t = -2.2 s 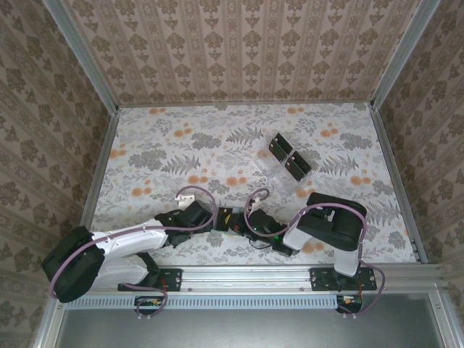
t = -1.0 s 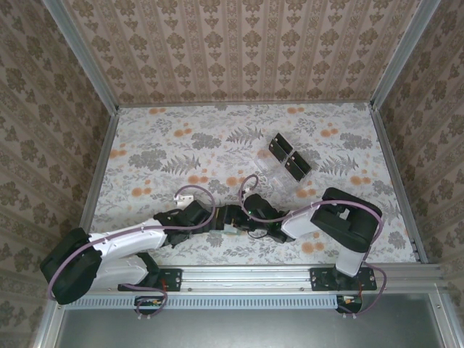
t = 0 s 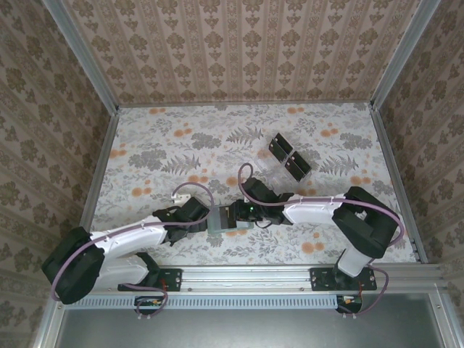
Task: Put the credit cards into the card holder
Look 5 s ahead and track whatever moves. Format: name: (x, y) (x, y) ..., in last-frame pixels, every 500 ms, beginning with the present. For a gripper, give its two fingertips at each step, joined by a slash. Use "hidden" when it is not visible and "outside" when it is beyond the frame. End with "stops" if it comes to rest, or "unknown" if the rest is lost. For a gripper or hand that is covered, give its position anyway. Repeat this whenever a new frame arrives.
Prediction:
black credit card: (228, 217) (225, 218) (222, 218) (220, 219) stops
robot's left gripper: (173, 219)/(199, 217) (174, 220)/(199, 218) (176, 219)/(201, 218) (176, 219)/(201, 218) (176, 219)/(201, 217) (176, 219)/(201, 217) (176, 219)/(202, 217) (176, 218)/(202, 217) (177, 218)/(202, 217) (175, 218)/(201, 217) (177, 211)/(203, 209)
robot's right gripper: (231, 213)/(235, 213) (231, 214)/(236, 215) (228, 215)/(229, 215) (225, 217)/(227, 217) (225, 214)/(230, 213) (229, 215)/(229, 215) (228, 217)/(228, 217) (229, 217)/(229, 217) (227, 218)/(227, 218) (220, 207)/(228, 206) (244, 205)/(259, 203)

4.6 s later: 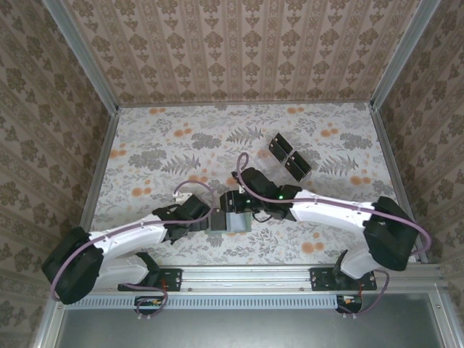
green card holder: (228, 220) (228, 219) (228, 219) (227, 219) (225, 219) (225, 219) (226, 218) (236, 217) stops
robot's left gripper: (174, 218)/(200, 216) (180, 211)/(205, 208) (190, 212)/(214, 210) (197, 211)/(220, 209) (198, 211)/(221, 209) (203, 210)/(225, 209) (206, 206)/(228, 205) (229, 203)/(251, 203) (234, 207)/(256, 206) (231, 201)/(252, 199) (226, 199)/(247, 195)
robot's right gripper: (222, 203)/(231, 202) (245, 207)/(260, 205) (255, 212)/(259, 211) (260, 215)/(260, 215) (259, 215)/(259, 215) (258, 215)/(258, 215) (257, 213)/(257, 213) (256, 211)/(260, 211) (267, 204)/(274, 204) (260, 212)/(260, 212) (248, 218)/(248, 218)

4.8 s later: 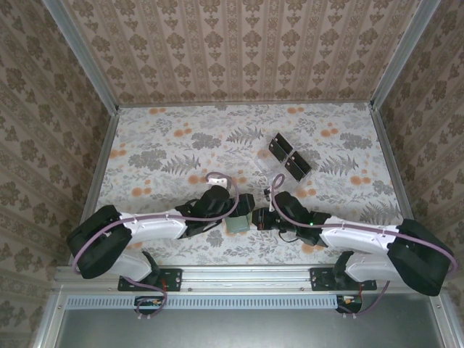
robot's left gripper: (230, 201)/(251, 198) (213, 191)/(234, 185) (197, 201)/(221, 199) (202, 204)/(226, 205) stops
robot's right gripper: (251, 216)/(251, 216) (243, 218)/(243, 218) (240, 221)/(240, 221) (240, 221)/(240, 221) (240, 221)/(240, 221) (241, 221)/(241, 221) (251, 199)/(251, 199) (253, 207)/(258, 206) (251, 210)/(256, 209) (248, 208)/(254, 207) (247, 207)/(253, 206)

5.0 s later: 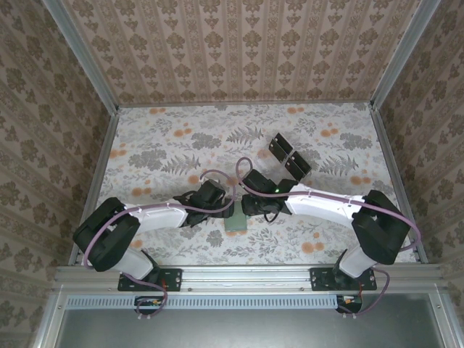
robot's right gripper: (247, 206)/(253, 206) (249, 209)/(252, 208) (251, 211)/(253, 210) (250, 210)/(253, 209) (250, 211)/(252, 210) (250, 210)/(250, 210) (241, 210)/(241, 210) (237, 212)/(237, 212) stops

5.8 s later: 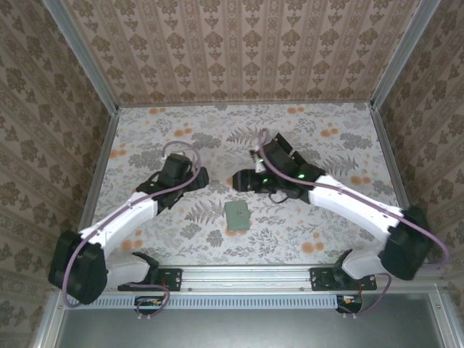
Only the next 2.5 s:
robot's left gripper: (177, 180)/(202, 174) (137, 161)/(165, 156) (130, 171)/(156, 168) (138, 169)/(164, 168) (137, 164)/(163, 163) (138, 165)/(163, 164)
robot's right gripper: (234, 183)/(250, 183) (311, 148)/(338, 155) (325, 156)/(352, 162) (317, 151)/(344, 155) stops

